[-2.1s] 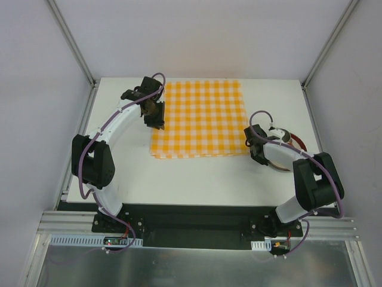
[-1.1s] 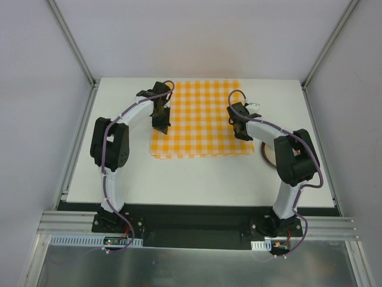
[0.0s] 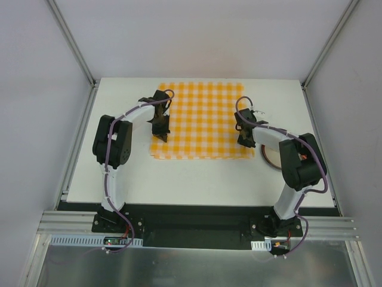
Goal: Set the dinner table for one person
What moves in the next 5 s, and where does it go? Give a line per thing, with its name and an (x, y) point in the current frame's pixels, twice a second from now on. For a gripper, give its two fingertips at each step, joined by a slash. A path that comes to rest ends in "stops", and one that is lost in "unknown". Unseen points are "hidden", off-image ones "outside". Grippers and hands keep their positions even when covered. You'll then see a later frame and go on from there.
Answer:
yellow checkered cloth: (202, 121) (201, 126) (200, 131) (200, 135) (200, 137) (200, 138) (200, 139) (200, 141) stops
robot's left gripper: (166, 141)/(166, 141) (165, 146)/(165, 146) (164, 153)/(164, 153) (164, 157)/(165, 157) (164, 158)/(164, 158) (162, 159)/(162, 159) (160, 161)/(160, 161) (160, 162)/(160, 162) stops
robot's right gripper: (246, 145)/(246, 145) (246, 147)/(246, 147) (245, 154)/(245, 154) (242, 160)/(242, 160) (244, 162)/(244, 162) (247, 164)/(247, 164) (247, 164)/(247, 164) (247, 165)/(247, 165) (247, 167)/(247, 167) (247, 169)/(247, 169) (252, 165)/(253, 166)

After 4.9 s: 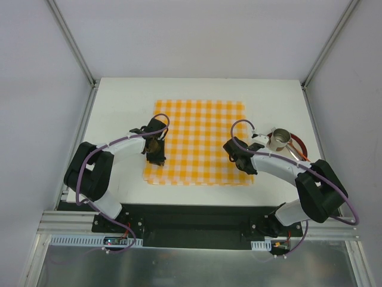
metal cup: (280, 139) (280, 139) (280, 139) (280, 139) (279, 140) (278, 141) (278, 141) (278, 141) (278, 142) (277, 132) (274, 128)
robot's left gripper: (159, 164)/(161, 164) (159, 162)/(163, 162) (165, 147)/(170, 147) (162, 138)/(174, 138) (160, 143)/(172, 143) stops
robot's right gripper: (251, 167)/(252, 168) (250, 145)/(256, 147) (243, 144)/(250, 145) (248, 135)/(257, 137) (259, 126)/(267, 128) (266, 121)/(273, 123) (269, 129)/(276, 132) (272, 131)/(279, 134) (275, 134)/(275, 134) (275, 124)/(275, 124) (270, 120)/(270, 120)

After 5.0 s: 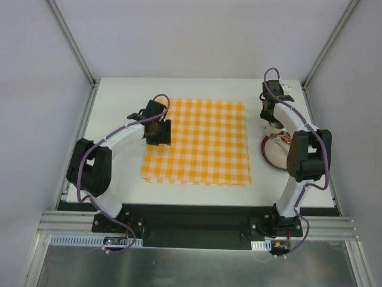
metal cup: (274, 127) (269, 122) (265, 119) (262, 124) stops
robot's right gripper: (270, 120)/(270, 120) (268, 111)/(268, 111) (260, 113)/(260, 113) (257, 118)/(258, 118) (253, 116)/(263, 119) (269, 114)/(281, 118) (273, 139)/(285, 145) (277, 149)/(288, 155) (277, 152)/(287, 158) (277, 155)/(286, 160) (277, 150)/(287, 155)

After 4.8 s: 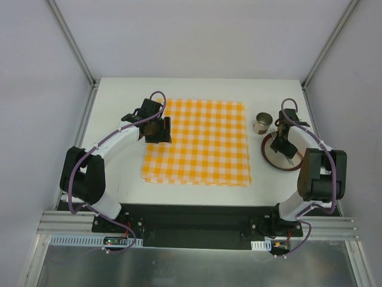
silver fork: (282, 148) (282, 148) (283, 148) (283, 148) (281, 149) (279, 150) (277, 154) (276, 157) (273, 163) (269, 165) (267, 165)
robot's right gripper: (278, 152)/(287, 157) (282, 150)/(291, 155) (282, 148)/(291, 153) (281, 145)/(285, 147) (280, 147)/(283, 148) (281, 149)/(281, 149) (278, 154)/(278, 154) (277, 155)/(277, 155) (275, 164)/(275, 164) (268, 166)/(268, 166) (267, 166)/(267, 166)

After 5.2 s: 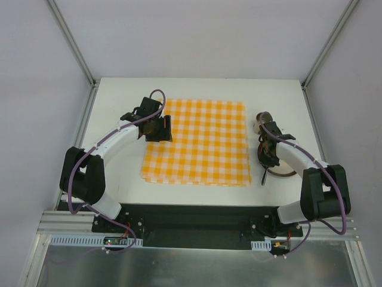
silver fork: (267, 165) (265, 166) (263, 167) (261, 168) (259, 168) (254, 169) (252, 170) (252, 170) (255, 170) stops
robot's right gripper: (267, 166)/(267, 166) (264, 166)/(264, 166) (265, 167)/(265, 167) (262, 167)/(262, 167) (257, 167)/(257, 167) (253, 167)/(253, 167) (252, 168)/(252, 168) (253, 168)/(253, 168) (257, 167)/(257, 167) (257, 169)/(262, 169) (263, 151)/(271, 153)

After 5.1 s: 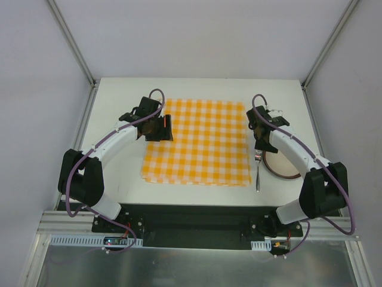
brown wooden spoon: hidden (300, 158) (300, 158) (300, 158) (300, 159) (301, 160) (299, 162) (291, 165) (289, 166) (285, 162) (282, 158)
orange plastic knife: hidden (302, 160) (302, 160) (302, 160) (302, 161) (303, 162) (301, 163) (296, 166) (293, 166) (290, 164) (286, 164)
robot's left gripper: (160, 140)/(172, 139) (159, 141)/(172, 140) (161, 138)/(173, 138) (162, 136)/(174, 135) (163, 133)/(175, 132) (164, 131)/(177, 130) (164, 132)/(176, 131) stops
robot's right gripper: (265, 150)/(274, 151) (280, 152)/(288, 154) (283, 151)/(295, 155) (289, 152)/(301, 158) (294, 152)/(306, 159) (295, 152)/(307, 158) (296, 154)/(306, 160) (299, 156)/(300, 157) (298, 158)/(299, 159) (295, 156)/(302, 161) (287, 153)/(296, 158)

